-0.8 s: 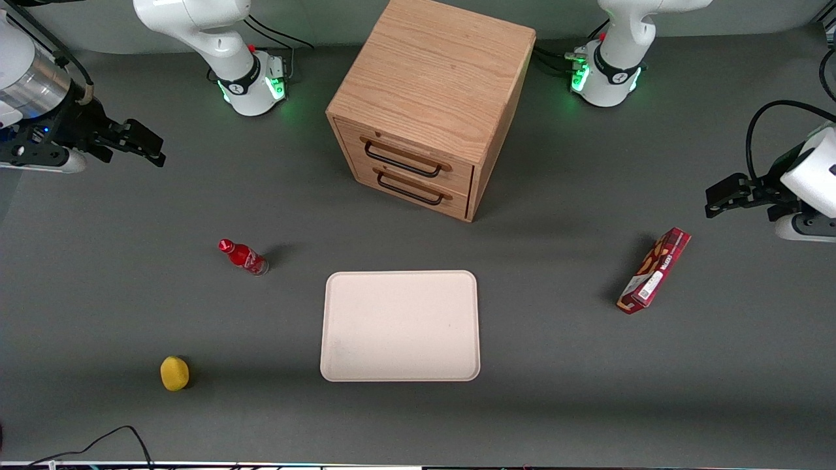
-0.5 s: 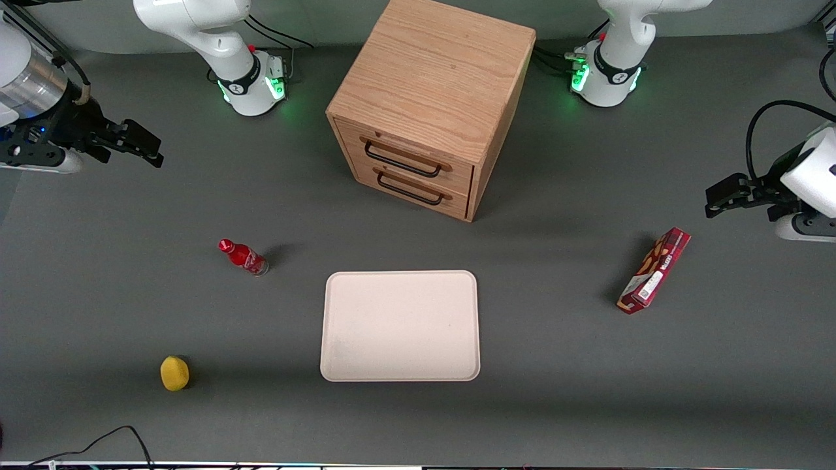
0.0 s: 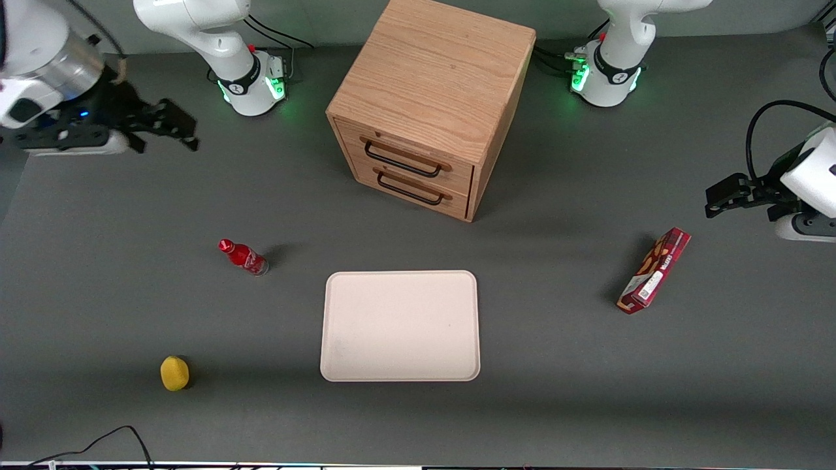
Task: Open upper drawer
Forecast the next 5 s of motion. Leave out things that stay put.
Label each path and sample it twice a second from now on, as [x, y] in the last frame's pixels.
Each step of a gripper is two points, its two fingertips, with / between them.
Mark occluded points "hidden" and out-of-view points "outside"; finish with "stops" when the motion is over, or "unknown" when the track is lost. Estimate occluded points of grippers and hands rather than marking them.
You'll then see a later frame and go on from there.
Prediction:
wooden upper drawer with black handle: [422, 111] [422, 111] [422, 111] [422, 111] [422, 111] [422, 111] [417, 121] [409, 140] [396, 172] [385, 195] [383, 200]
gripper: [148, 148]/[197, 146] [253, 154]/[293, 122] [351, 181]/[370, 139] [377, 185]/[393, 145] [377, 194]/[393, 156] [384, 194]/[399, 156] [385, 205]/[400, 168] [374, 236]/[391, 198] [354, 271]/[372, 233] [319, 303]/[337, 261] [280, 275]/[307, 227]

